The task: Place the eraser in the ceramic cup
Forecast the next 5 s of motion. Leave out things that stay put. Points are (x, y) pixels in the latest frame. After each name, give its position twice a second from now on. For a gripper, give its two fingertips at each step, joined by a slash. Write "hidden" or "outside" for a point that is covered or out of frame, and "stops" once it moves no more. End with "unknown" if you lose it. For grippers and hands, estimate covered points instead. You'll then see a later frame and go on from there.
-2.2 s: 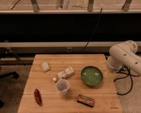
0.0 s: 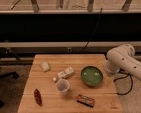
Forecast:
robot's right gripper: (107, 85)/(102, 69) (104, 87)/(99, 71) (102, 90)/(96, 73) (100, 92)/(95, 75) (99, 94)/(93, 77) (97, 96)/(91, 79) (95, 98)/(89, 81) (93, 100)/(88, 83) (92, 103)/(86, 85) (91, 104)/(85, 87) (92, 105)/(85, 88)

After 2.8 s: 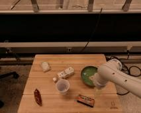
robot's right gripper: (96, 97)/(90, 80) (94, 99)/(89, 82) (93, 102)/(87, 84) (92, 104)/(85, 87) (92, 105)/(85, 88) (92, 105)/(84, 88) (92, 105)/(84, 89) stops

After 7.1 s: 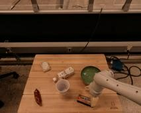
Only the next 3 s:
orange and black eraser: (85, 101) (86, 100) (86, 100) (86, 99) (87, 98) (87, 98) (87, 97)
robot's right gripper: (92, 106)/(85, 90) (92, 108)/(85, 92) (91, 109)/(84, 93) (89, 105)/(86, 98) (89, 102)/(88, 98) (90, 101)/(88, 97) (90, 99)/(89, 95)

